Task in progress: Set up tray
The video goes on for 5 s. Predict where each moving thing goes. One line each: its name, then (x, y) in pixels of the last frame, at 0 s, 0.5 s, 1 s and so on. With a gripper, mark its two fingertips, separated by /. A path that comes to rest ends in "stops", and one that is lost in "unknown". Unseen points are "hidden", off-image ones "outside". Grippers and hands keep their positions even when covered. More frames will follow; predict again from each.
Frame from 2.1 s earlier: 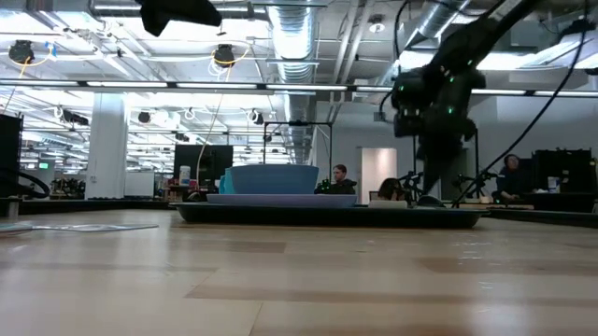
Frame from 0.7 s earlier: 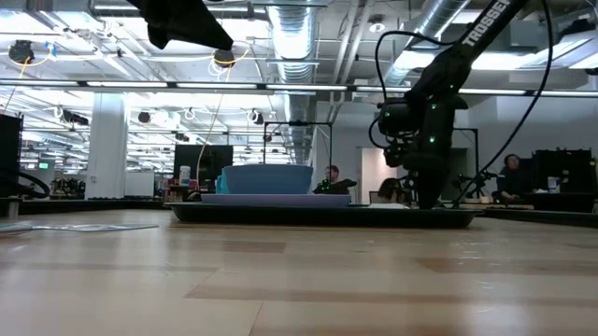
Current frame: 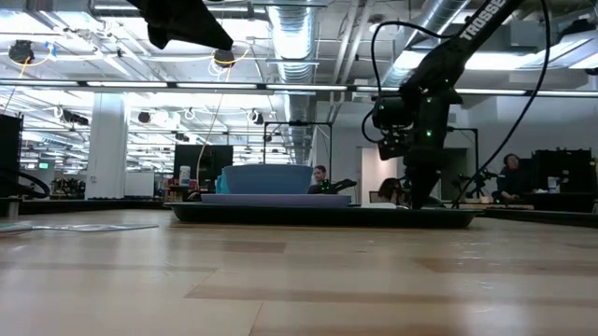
robot's right gripper: (416, 212)/(416, 212) (407, 203)/(406, 202) (403, 203)/(398, 198) (403, 203)/(397, 197) (410, 212)/(404, 205) (406, 212)/(400, 204) (401, 209)/(398, 204) (399, 207)/(399, 207) (399, 207)/(399, 207) (396, 208)/(396, 207) (386, 206)/(380, 201)

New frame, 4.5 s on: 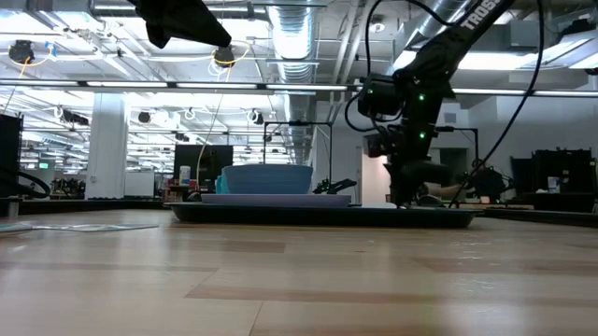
robot's left gripper: (230, 43)/(231, 42) (230, 43)/(231, 42) (230, 43)/(231, 42) (230, 43)/(230, 42) (230, 43)/(231, 42) (223, 24)/(224, 24) (198, 37)/(198, 36) (198, 60)/(198, 59) stops
robot's right gripper: (396, 208)/(396, 207) (386, 206)/(380, 201) (388, 207)/(380, 202) (380, 204)/(375, 200) (367, 195)/(363, 191) (397, 194)/(392, 190) (383, 157)/(381, 158) (376, 162)/(371, 163) (380, 194)/(370, 194) (378, 204)/(368, 203) (377, 217)/(368, 215)

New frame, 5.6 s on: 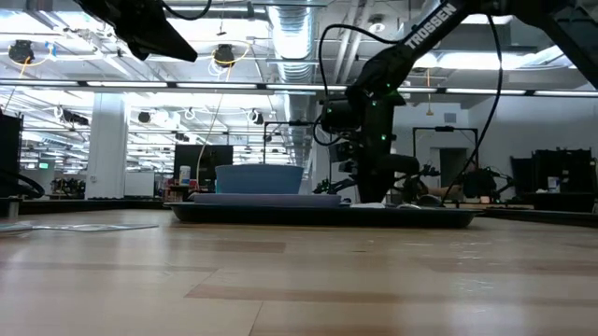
green-handled spoon: (385, 208) (394, 207) (391, 198) (383, 176) (363, 129) hidden hidden hidden hidden hidden hidden
robot's left gripper: (197, 58)/(197, 58) (197, 58)/(197, 58) (197, 58)/(197, 58) (195, 60)/(195, 60) (208, 46)/(208, 46) (228, 35)/(228, 34) (274, 11)/(274, 10) outside outside outside outside
robot's right gripper: (371, 214)/(369, 214) (383, 213)/(379, 212) (393, 206)/(390, 206) (379, 184)/(376, 184) (360, 129)/(359, 128) (324, 33)/(324, 34) outside outside outside outside outside

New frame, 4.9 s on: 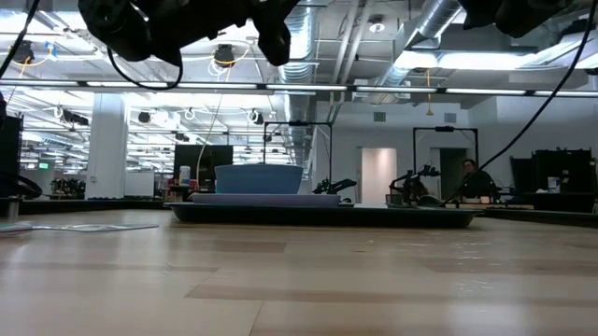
green-handled spoon: hidden hidden hidden hidden hidden hidden hidden hidden (259, 21) (260, 66) (287, 69)
robot's left gripper: outside outside outside outside outside outside outside (287, 11)/(287, 10) (231, 45)/(231, 45) (200, 81)/(200, 81) (224, 74)/(224, 74)
robot's right gripper: outside outside outside outside outside outside outside (323, 30)/(326, 32) (326, 50)/(326, 52) (329, 33)/(327, 37) (324, 22)/(322, 25)

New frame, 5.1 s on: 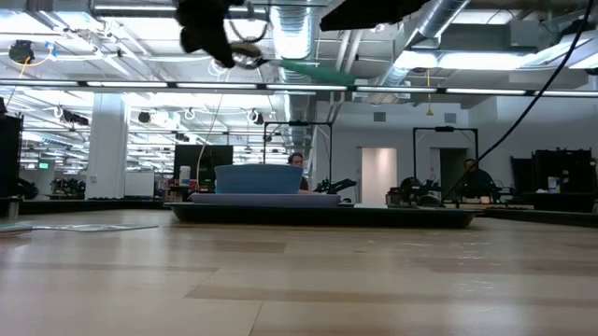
green-handled spoon: (291, 69) (353, 25) (371, 17) (371, 24) (365, 37) (357, 55) (372, 103) (380, 149) (377, 189) (381, 196) (379, 199)
robot's left gripper: (230, 69)/(230, 69) (276, 31)/(276, 31) (297, 21)/(297, 21) (304, 16)/(304, 16) (302, 18)/(302, 18) outside outside (266, 6)/(266, 6) (257, 4)/(257, 4) stops
robot's right gripper: (324, 25)/(322, 28) (323, 4)/(320, 9) (319, 3)/(318, 8) (318, 14)/(317, 15) (315, 21)/(315, 21) (319, 42)/(319, 43) (352, 96)/(352, 96) (369, 148)/(369, 148) (368, 194)/(368, 194) (373, 200)/(373, 200) (368, 196)/(371, 197)

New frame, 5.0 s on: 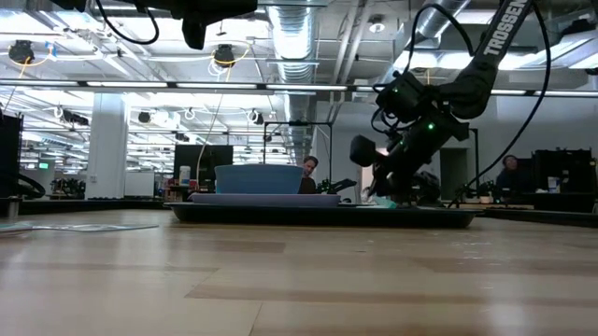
green-handled spoon: (378, 199) (383, 204) (385, 207) stops
robot's left gripper: (257, 3)/(257, 3) (257, 4)/(257, 4) (257, 7)/(257, 7) (240, 72)/(240, 72) (135, 119)/(135, 119) (23, 145)/(25, 144) outside outside outside outside outside
robot's right gripper: (368, 196)/(371, 198) (372, 200)/(377, 202) (379, 194)/(384, 195) (367, 148)/(370, 149) (389, 99)/(390, 101) (389, 107)/(390, 109) stops

